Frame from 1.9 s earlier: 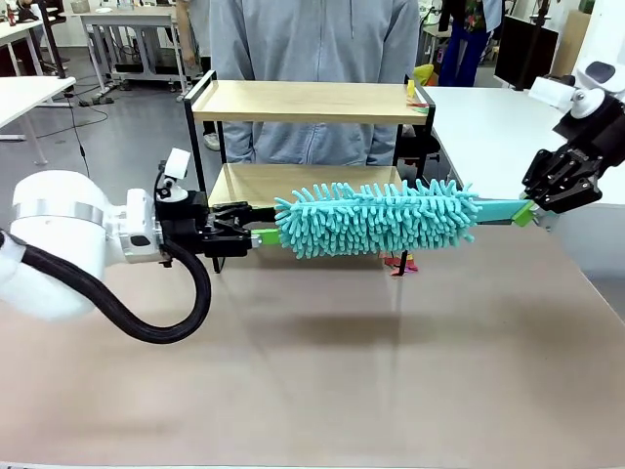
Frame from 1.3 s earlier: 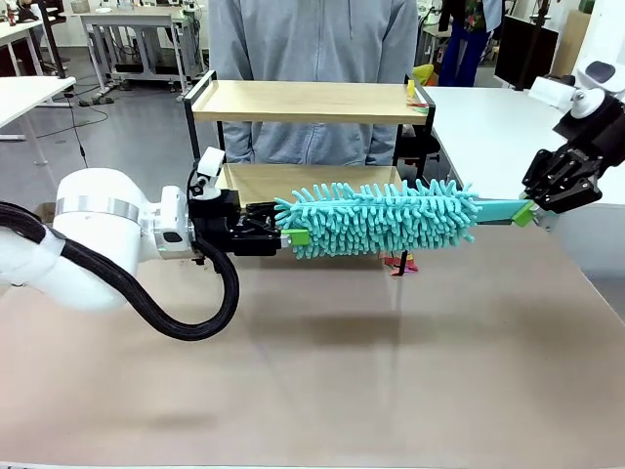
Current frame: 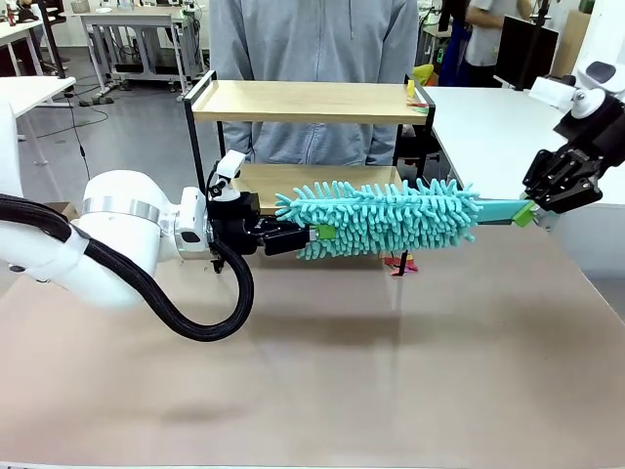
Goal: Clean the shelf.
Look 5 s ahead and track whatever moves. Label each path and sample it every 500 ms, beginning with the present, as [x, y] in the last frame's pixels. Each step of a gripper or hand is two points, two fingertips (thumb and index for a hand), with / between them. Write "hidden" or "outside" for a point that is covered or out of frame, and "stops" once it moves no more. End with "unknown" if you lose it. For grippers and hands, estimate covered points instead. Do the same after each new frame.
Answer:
turquoise microfiber duster: [406, 217] [407, 219] [406, 220] [408, 223] [408, 222] [378, 198] [244, 126] [110, 53] [35, 22] [42, 76] [54, 119]
robot's left gripper: [337, 232]/[337, 226] [337, 234]/[337, 230] [335, 233]/[336, 229] [336, 234]/[336, 230] [336, 234]/[336, 230] [327, 212]/[327, 208] [253, 93]/[251, 89] outside outside [11, 99]/[3, 100] [29, 142]/[22, 143]
robot's right gripper: [511, 219]/[515, 223] [512, 221]/[515, 225] [508, 208]/[525, 226] [546, 129]/[561, 150] outside outside stops

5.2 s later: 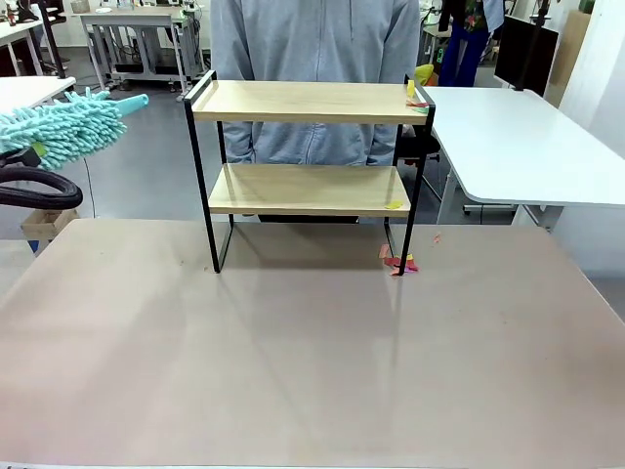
turquoise microfiber duster: [61, 129] [54, 129] [56, 129] [56, 129] [58, 127] [60, 126] [62, 127] [65, 128] [70, 126] [76, 124] [135, 169]
human hand: outside outside outside [111, 156]/[121, 179] [106, 120]/[122, 141] [105, 97]/[123, 118] [107, 96]/[126, 118] [110, 95]/[128, 118] [116, 93]/[134, 118] [124, 94]/[141, 119] [149, 140]/[157, 150]
robot's left gripper: [39, 145]/[32, 146] [34, 145]/[26, 146] [36, 145]/[28, 146] [36, 145]/[28, 146] [36, 145]/[28, 146] [36, 144]/[29, 145] [43, 145]/[18, 147] [17, 113]/outside outside outside outside

